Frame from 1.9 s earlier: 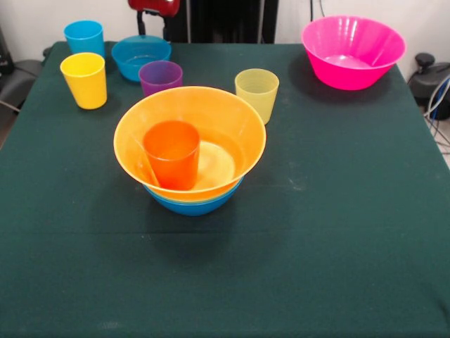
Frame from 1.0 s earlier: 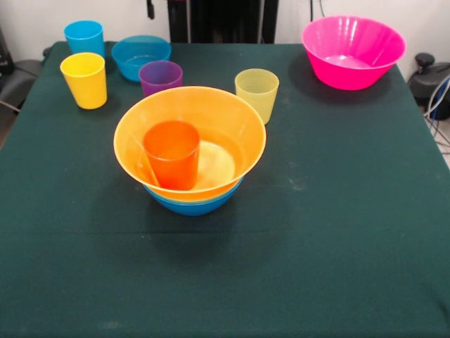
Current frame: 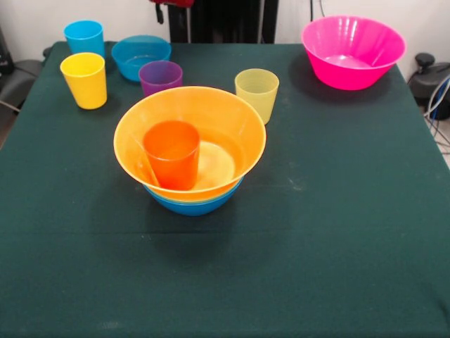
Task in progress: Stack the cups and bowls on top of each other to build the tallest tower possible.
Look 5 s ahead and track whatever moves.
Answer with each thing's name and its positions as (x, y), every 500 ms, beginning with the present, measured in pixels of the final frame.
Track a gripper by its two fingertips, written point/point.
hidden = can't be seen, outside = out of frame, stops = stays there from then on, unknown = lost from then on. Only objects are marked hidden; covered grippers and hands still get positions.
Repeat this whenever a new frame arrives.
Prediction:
gripper: (182, 26)/(166, 23) (177, 32)/(161, 30) (176, 38)/(160, 36) (176, 43)/(160, 40) (175, 49)/(160, 47) (175, 53)/(160, 51) (173, 50)/(158, 47) (168, 47)/(152, 44) (162, 45)/(146, 41) (159, 38)/(142, 34) (160, 35)/(143, 32)

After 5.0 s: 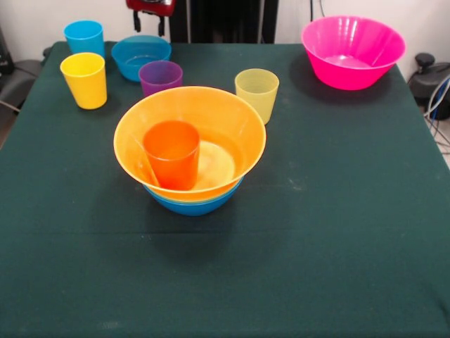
gripper: (160, 35)/(143, 32) (163, 38)/(146, 35) (167, 40)/(150, 38) (168, 42)/(151, 39) (170, 43)/(153, 41) (170, 43)/(153, 39) (166, 35)/(149, 30) (166, 36)/(148, 32) (174, 42)/(156, 39) (179, 47)/(161, 43) (179, 47)/(161, 43)

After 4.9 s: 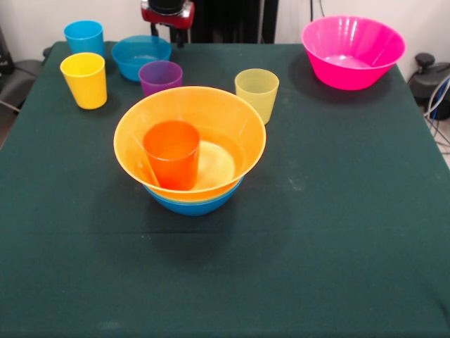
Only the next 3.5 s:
gripper: (179, 47)/(161, 44) (177, 41)/(159, 36) (174, 40)/(156, 35) (170, 37)/(152, 31) (171, 34)/(152, 28) (179, 40)/(160, 34) (179, 52)/(159, 47) (173, 68)/(153, 62)

